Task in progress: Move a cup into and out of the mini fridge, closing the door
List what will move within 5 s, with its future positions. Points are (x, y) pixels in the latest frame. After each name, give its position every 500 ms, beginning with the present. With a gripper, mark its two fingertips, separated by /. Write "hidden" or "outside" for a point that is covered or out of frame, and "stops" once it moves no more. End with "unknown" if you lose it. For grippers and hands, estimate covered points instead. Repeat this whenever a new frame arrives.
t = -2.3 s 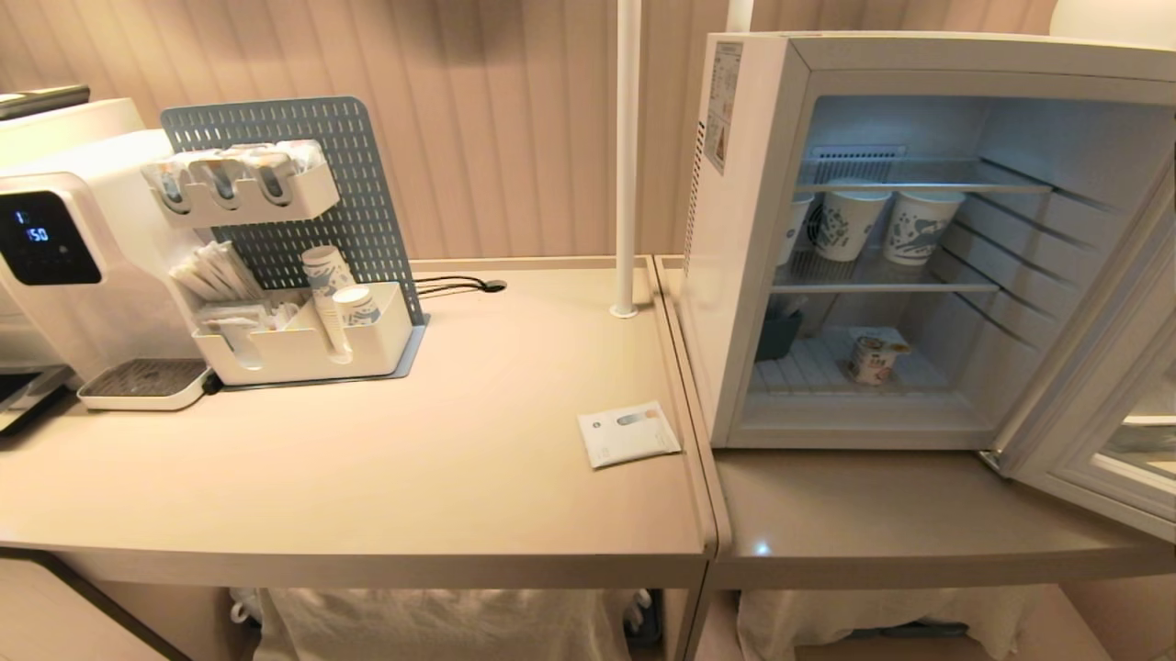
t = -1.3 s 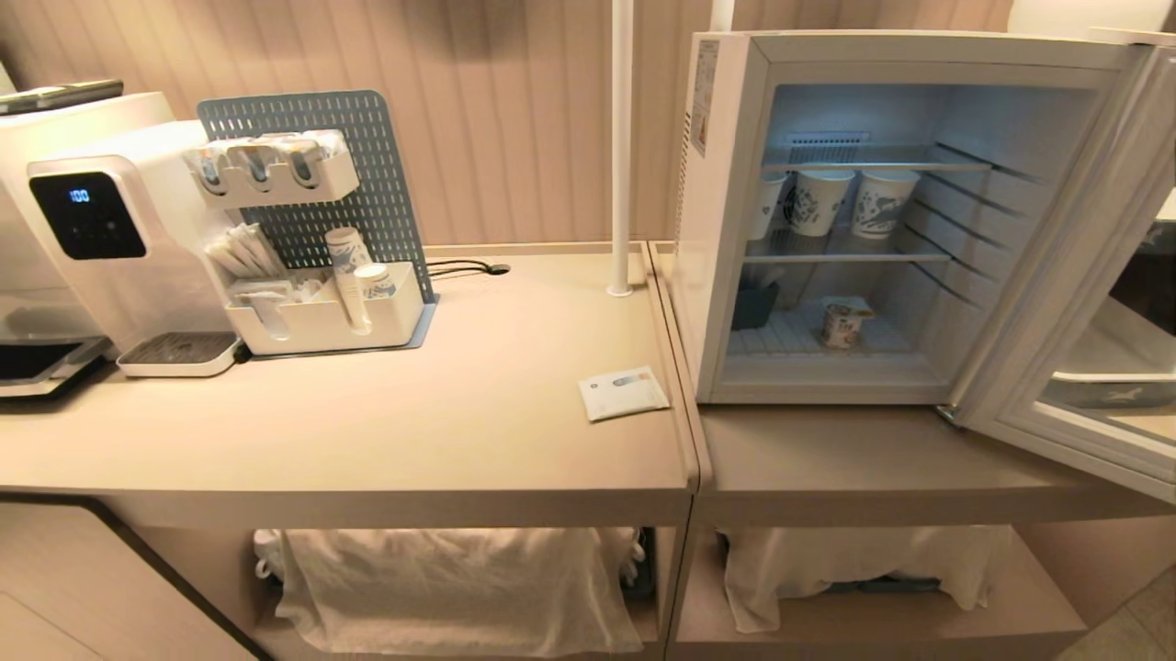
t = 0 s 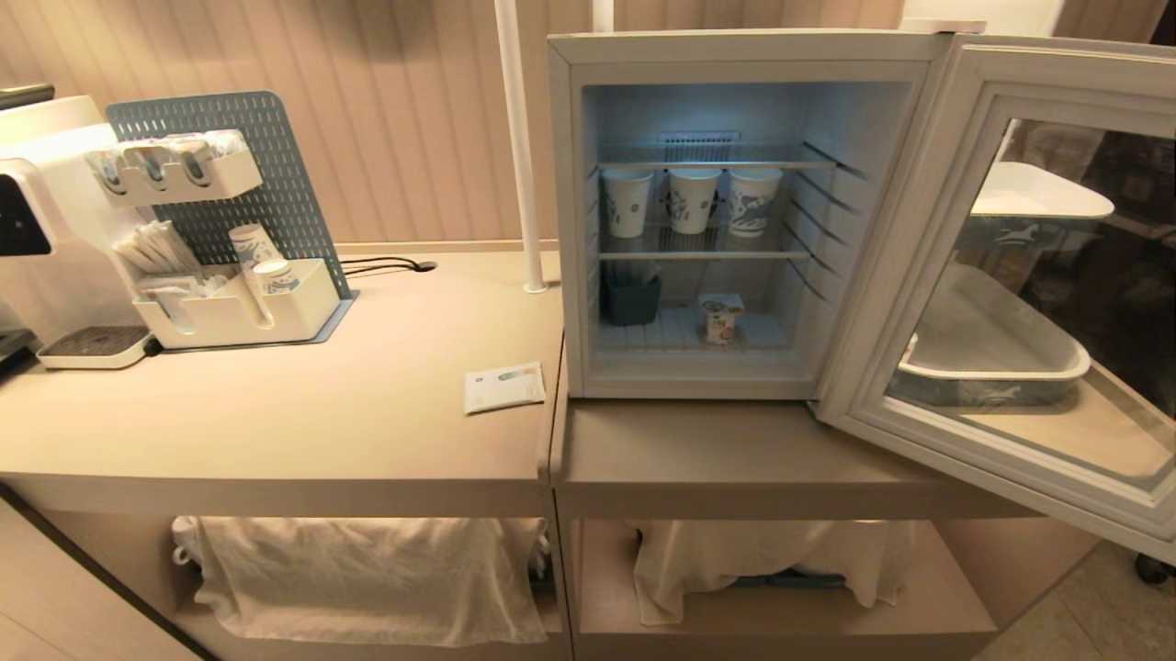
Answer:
mini fridge glass door: (1033, 283) (985, 285) (937, 290) (878, 290) (850, 290) (852, 290) (853, 290) (844, 294) (804, 312) (763, 331) (636, 335)
small lidded yogurt cup: (720, 318) (659, 320) (597, 321) (550, 324) (533, 325) (533, 325) (533, 325) (533, 325) (533, 325) (533, 325) hidden
robot's right gripper: outside outside outside outside outside outside outside (993, 337)/(993, 339) (934, 377)/(934, 379) (895, 411)/(895, 412) (761, 381)/(763, 382)

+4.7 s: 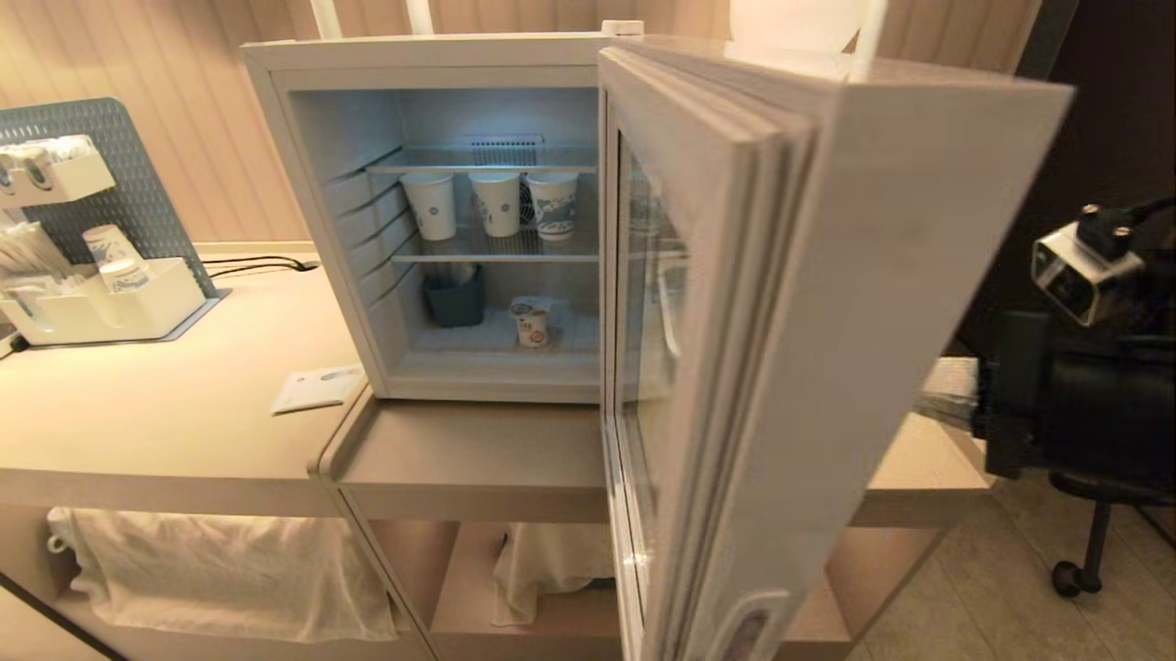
mini fridge glass door: (744, 340) (541, 330) (452, 292) (433, 255) (442, 249) (450, 244) (454, 244) (454, 244) (466, 244) (480, 244) (550, 241)
small lidded yogurt cup: (533, 325) hidden hidden (533, 325) (533, 325) (533, 325) (533, 325) (533, 325) (541, 325) (552, 325) (595, 324)
robot's right gripper: (833, 384)/(834, 386) (700, 374)/(702, 374) (581, 380)/(584, 380) (542, 390)/(545, 389) (692, 323)/(695, 322) outside outside outside outside stops

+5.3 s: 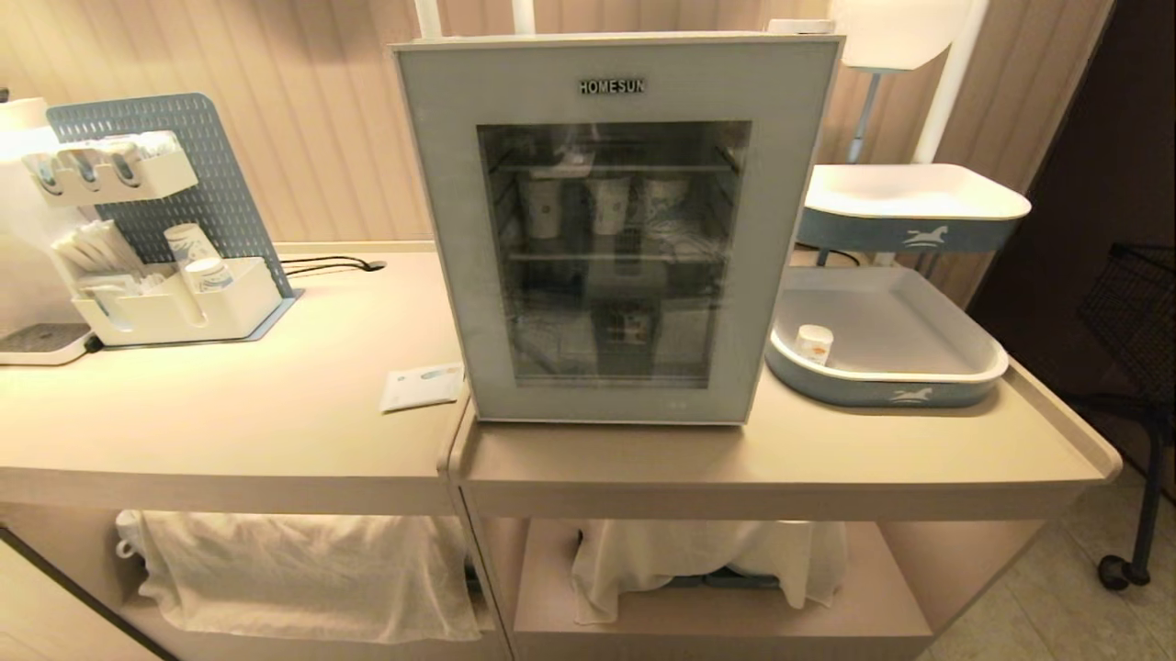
mini fridge glass door: (614, 239) (648, 239) (660, 239) stops
small lidded yogurt cup: (636, 323) (665, 322) (674, 321) stops
robot's left gripper: outside outside outside outside (314, 284)/(317, 283) (407, 281)/(408, 280) (426, 274)/(432, 274) (474, 273)/(486, 289) (476, 277)/(491, 295) (491, 282)/(516, 301) (499, 274)/(519, 275)

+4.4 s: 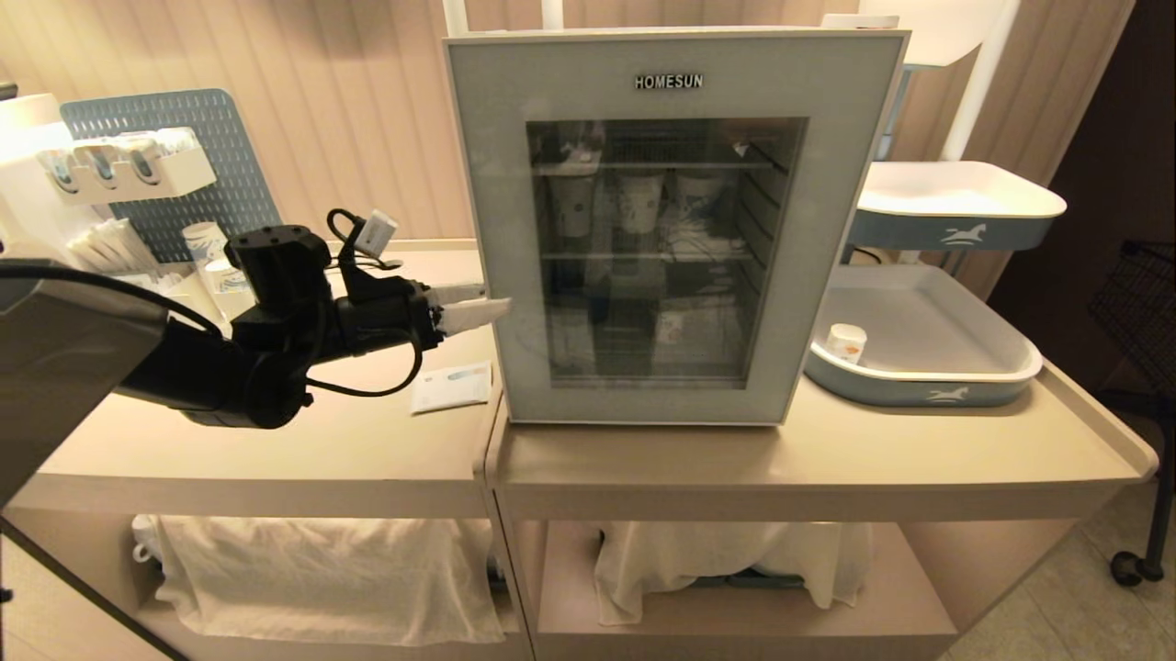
mini fridge glass door: (660, 239) (662, 238) (663, 238) (663, 247) (665, 252) (665, 252) (665, 252) (696, 270) (747, 300) (825, 319) (914, 332)
robot's left gripper: (485, 280)/(510, 298) (499, 279)/(521, 285) (490, 270)/(498, 265) (472, 281)/(472, 278) (452, 308)/(445, 311) (351, 316)/(357, 316) (426, 354)/(428, 354) (512, 366)/(513, 366) (536, 430)/(537, 431) (509, 543)/(509, 547) (250, 546)/(244, 553)

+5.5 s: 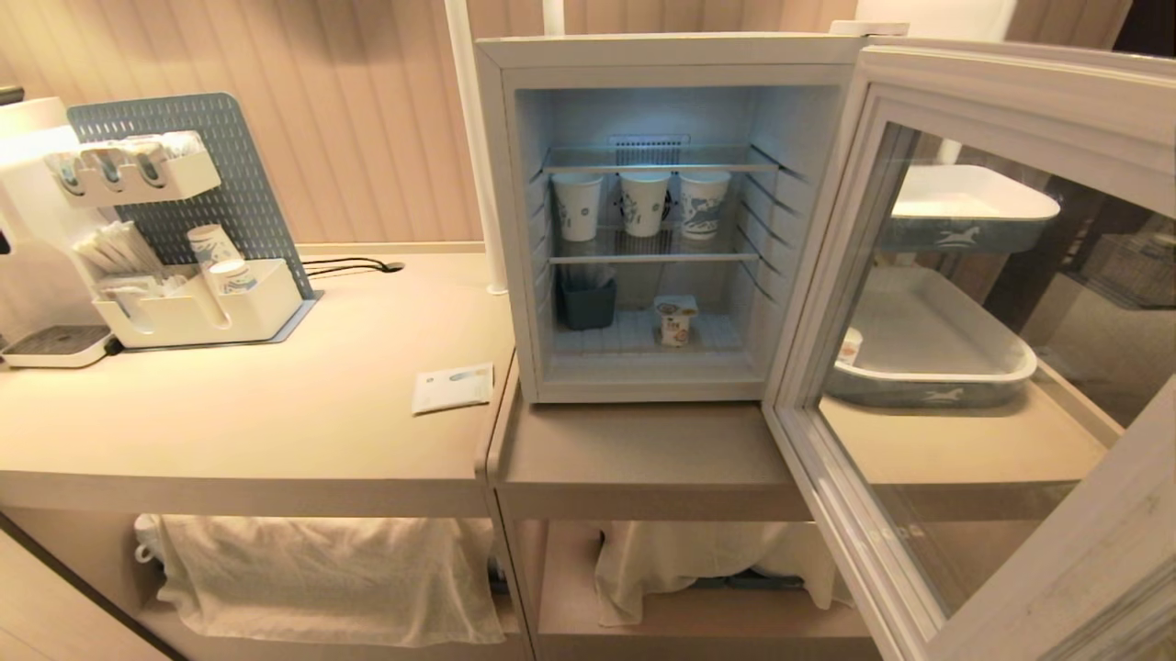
mini fridge glass door: (996, 345) (996, 345) (996, 345) (994, 344) (970, 327) (1008, 323) (1044, 316) (1075, 312) (1098, 337) (1117, 374) (1133, 440)
small lidded yogurt cup: (674, 321) (674, 321) (674, 321) (674, 320) (671, 307) (695, 305) (752, 303) (812, 303) (850, 312) (878, 326) (919, 362)

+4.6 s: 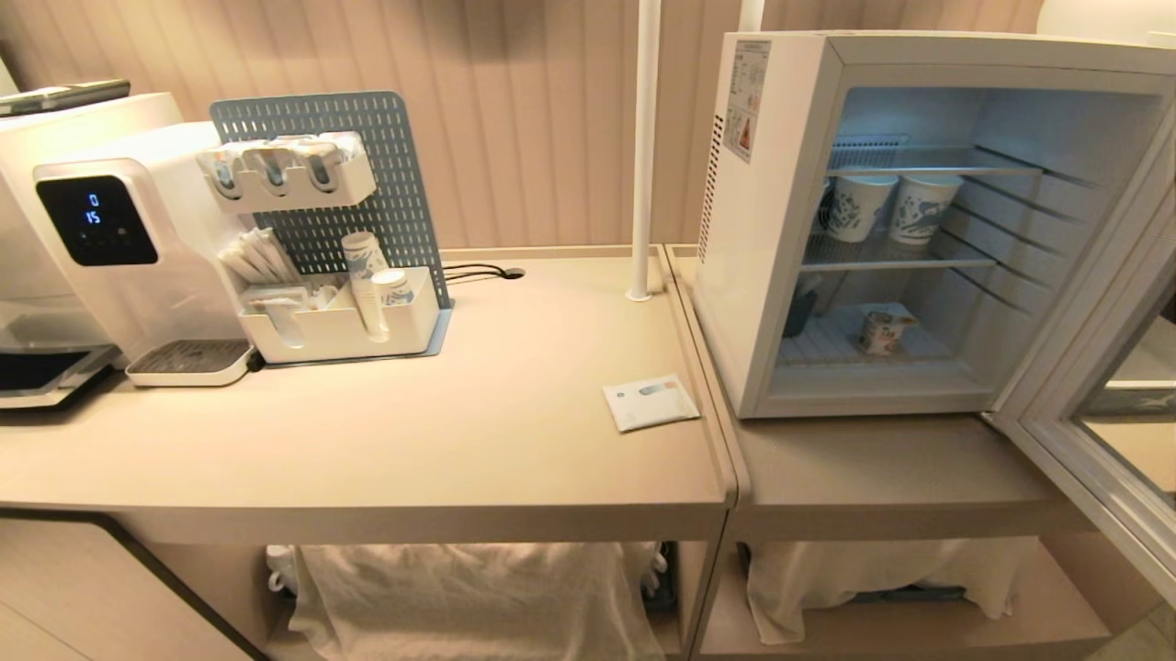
mini fridge glass door: (1121, 382) (1136, 451) (1139, 468) stops
small lidded yogurt cup: (884, 329) (925, 368) (933, 375) (933, 375) (933, 375) (933, 375) (938, 365) (942, 364) (955, 378) (971, 396) (993, 412)
robot's right gripper: outside outside outside (1137, 494)/(1141, 494) (944, 451)/(946, 451) (931, 379)/(937, 380) (907, 399)/(962, 407) (905, 383)/(979, 392) (904, 384)/(965, 393) (924, 409)/(963, 414) (953, 438)/(994, 443)

